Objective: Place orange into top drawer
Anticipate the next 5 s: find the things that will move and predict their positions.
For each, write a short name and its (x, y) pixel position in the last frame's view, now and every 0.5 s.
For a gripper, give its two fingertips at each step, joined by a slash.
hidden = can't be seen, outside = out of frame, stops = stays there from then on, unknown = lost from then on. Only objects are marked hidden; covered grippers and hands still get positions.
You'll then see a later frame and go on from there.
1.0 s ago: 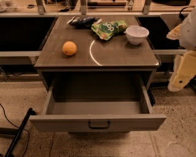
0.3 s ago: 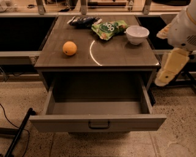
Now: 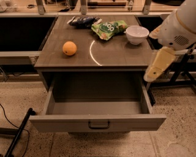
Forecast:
robot gripper with yellow fingers: (147, 79)/(150, 36) (138, 76)/(144, 36) (125, 71)/(134, 35) (109, 65)/(122, 35) (94, 59)/(110, 34) (89, 58)/(104, 34) (81, 59)/(96, 35) (73, 59)/(88, 36) (65, 59)/(79, 38) (61, 58)/(75, 38) (60, 56)/(70, 43)

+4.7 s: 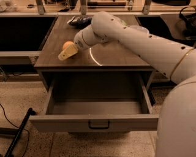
orange: (70, 48) (69, 49) (68, 50) (68, 52) (71, 54) (71, 61) (74, 74) (77, 84) (82, 90) (85, 91) (85, 91)
robot gripper with yellow fingers: (60, 58)/(74, 39) (60, 55)/(67, 44) (60, 54)/(65, 47) (60, 56)/(65, 48) (63, 59)/(68, 49) (63, 66)/(68, 56) (66, 79)/(71, 68) (69, 90)/(74, 78) (73, 95)/(79, 84) (77, 96)/(83, 85) (78, 95)/(84, 85)

